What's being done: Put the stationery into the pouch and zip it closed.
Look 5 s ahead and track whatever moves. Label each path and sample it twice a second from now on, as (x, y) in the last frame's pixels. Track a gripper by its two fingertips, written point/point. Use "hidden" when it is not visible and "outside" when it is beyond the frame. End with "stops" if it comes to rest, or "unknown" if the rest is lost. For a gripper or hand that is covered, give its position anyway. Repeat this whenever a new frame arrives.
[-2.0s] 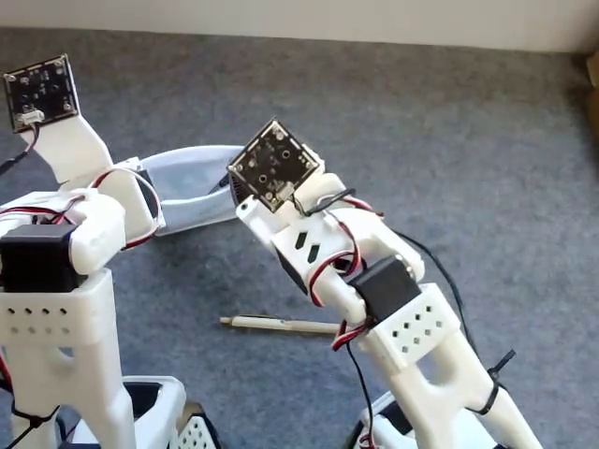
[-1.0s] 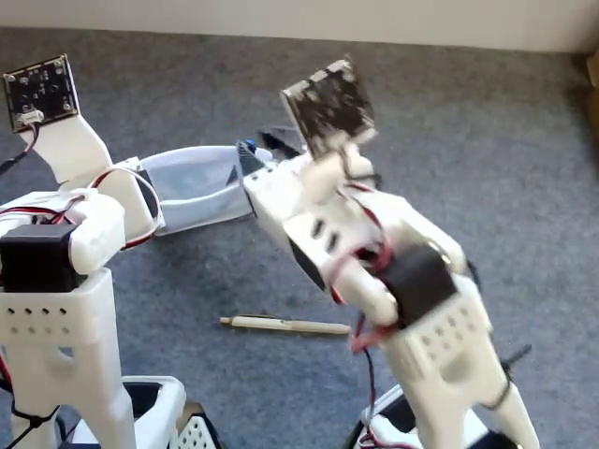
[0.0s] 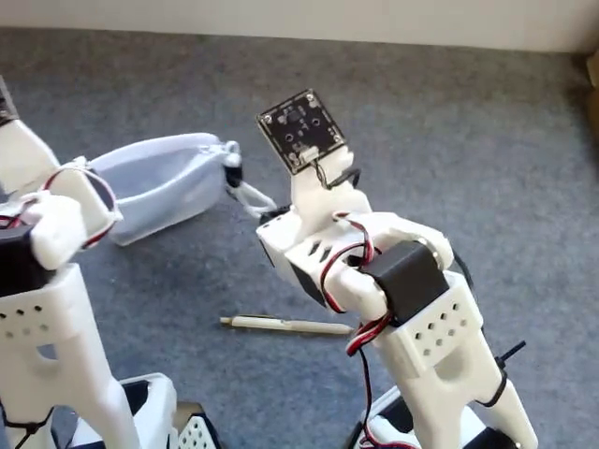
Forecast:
translucent mesh zipper pouch: (157, 185) (136, 188) (114, 191) (101, 193) (101, 193) (107, 192) (141, 190) (214, 192) (243, 193) stops
white pen with gold trim: (287, 326) hidden hidden hidden hidden (289, 332) (319, 308) (343, 274) (351, 242) (297, 189) (261, 151)
left gripper: (95, 189)/(101, 193) (75, 193)/(81, 197) (55, 198)/(61, 201) (43, 200)/(49, 204) (43, 200)/(49, 204) (49, 198)/(54, 201) (81, 192)/(87, 196) (150, 189)/(156, 192) (179, 188)/(184, 192) stops
right gripper: (261, 217)/(268, 212) (248, 255)/(260, 244) (235, 293)/(252, 275) (227, 320)/(243, 302) (229, 323)/(237, 312) (245, 302)/(252, 295) (280, 264)/(290, 258) (321, 222)/(333, 219) (337, 192)/(355, 190) (281, 154)/(303, 149) (253, 123)/(279, 113)

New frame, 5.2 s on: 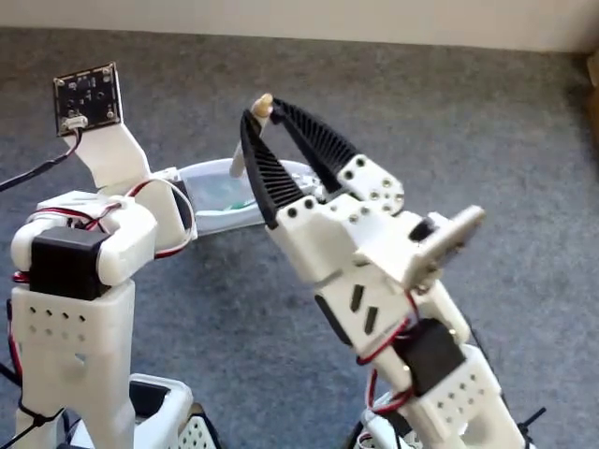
white pen with gold trim: (250, 138) (246, 178) (245, 189) (250, 193) (260, 195) (261, 198) (258, 205) (255, 209) stops
right gripper: (246, 111)/(273, 100) (236, 157)/(256, 148) (241, 168)/(260, 161) (252, 173)/(273, 163) (274, 174)/(293, 164) (277, 178)/(295, 169) (261, 187)/(287, 173) (287, 195)/(294, 193) (316, 210)/(325, 209) (309, 220)/(356, 199) (303, 211)/(344, 195)

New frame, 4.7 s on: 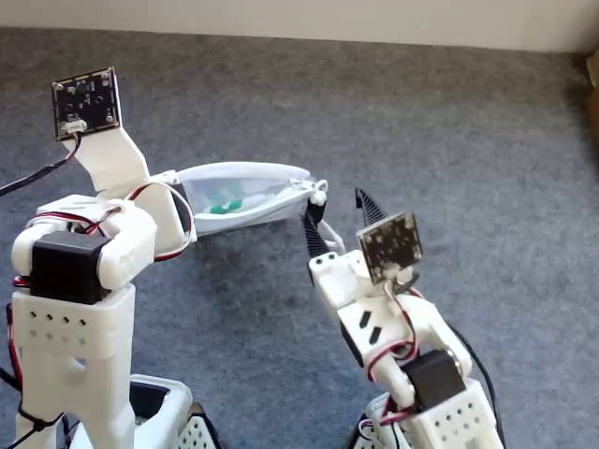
translucent mesh zipper pouch: (241, 197) (241, 199) (241, 198) (238, 199) (234, 200) (280, 215) (326, 230) (363, 246) (375, 237) (382, 231) (384, 230)
white pen with gold trim: (255, 209) (253, 210) (253, 210) (247, 213) (241, 216) hidden hidden hidden hidden (381, 232) (384, 230)
green and white glue stick: (236, 205) (236, 207) (236, 207) (235, 205) (234, 204) hidden hidden hidden hidden hidden (351, 208)
left gripper: (176, 193)/(182, 196) (176, 195)/(182, 199) (176, 195)/(182, 199) (178, 192)/(184, 195) (181, 188)/(186, 192) (247, 189)/(262, 210) (312, 191)/(337, 229) (343, 184)/(379, 236) (329, 207)/(344, 257) (336, 230)/(336, 276) (359, 242)/(358, 276)
right gripper: (306, 211)/(358, 189) (301, 210)/(335, 199) (314, 212)/(329, 206) (311, 239)/(329, 229) (308, 267)/(328, 253) (310, 281)/(330, 266) (312, 296)/(331, 280) (319, 301)/(337, 285) (344, 284)/(365, 270) (360, 274)/(382, 262) (361, 275)/(383, 263)

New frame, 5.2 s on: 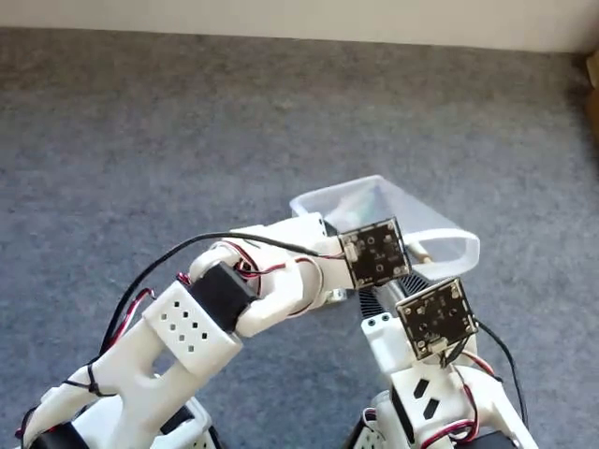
translucent mesh zipper pouch: (385, 230) (385, 227) (387, 216) (386, 209) (386, 208) (383, 210) (376, 214) (364, 206) (330, 198) (305, 214) (286, 247)
white pen with gold trim: (386, 230) (385, 227) (383, 216) hidden hidden hidden hidden hidden hidden hidden (292, 255)
blue-capped pen: hidden (374, 232) (375, 223) hidden hidden hidden hidden hidden hidden hidden (286, 239)
green and white glue stick: (352, 208) (348, 206) (353, 205) hidden hidden hidden hidden hidden hidden hidden (303, 222)
left gripper: (363, 244)/(363, 272) (360, 243)/(363, 250) (361, 242)/(363, 248) (360, 239)/(362, 246) (360, 239)/(362, 245) (351, 235)/(353, 242) (332, 233)/(335, 240) (295, 208)/(311, 219) (226, 169)/(267, 175) (184, 166)/(231, 160) (157, 171)/(207, 166)
right gripper: (361, 275)/(384, 263) (368, 272)/(391, 260) (388, 259)/(411, 249) (420, 238)/(444, 231) (461, 221)/(483, 214) (499, 211)/(523, 208) (503, 217)/(548, 226) (452, 233)/(521, 245) (392, 247)/(460, 240) (355, 266)/(421, 241) (322, 294)/(379, 248)

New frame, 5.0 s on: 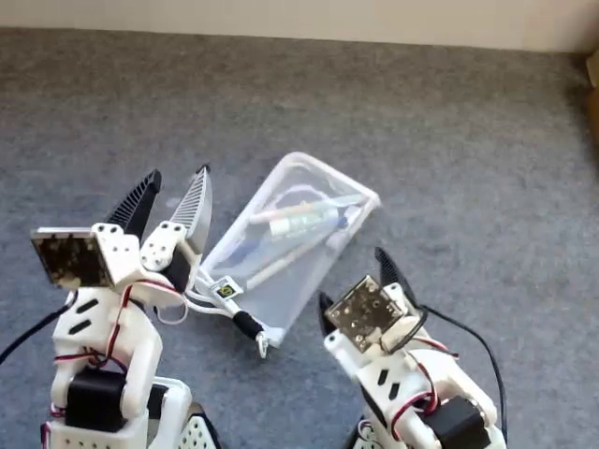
left gripper: (157, 171)/(207, 166) (153, 167)/(196, 164) (148, 153)/(152, 153) (133, 177)/(138, 177) (153, 213)/(157, 213) (158, 264)/(164, 264) (162, 274)/(168, 274) (164, 286)/(170, 286) (166, 298)/(171, 298) stops
right gripper: (322, 294)/(379, 248) (349, 244)/(370, 234) (387, 226)/(394, 225) (406, 212)/(413, 212) (411, 244)/(417, 244) (395, 272)/(402, 272) (375, 297)/(381, 295) (370, 308)/(375, 306) (370, 314)/(375, 312) stops

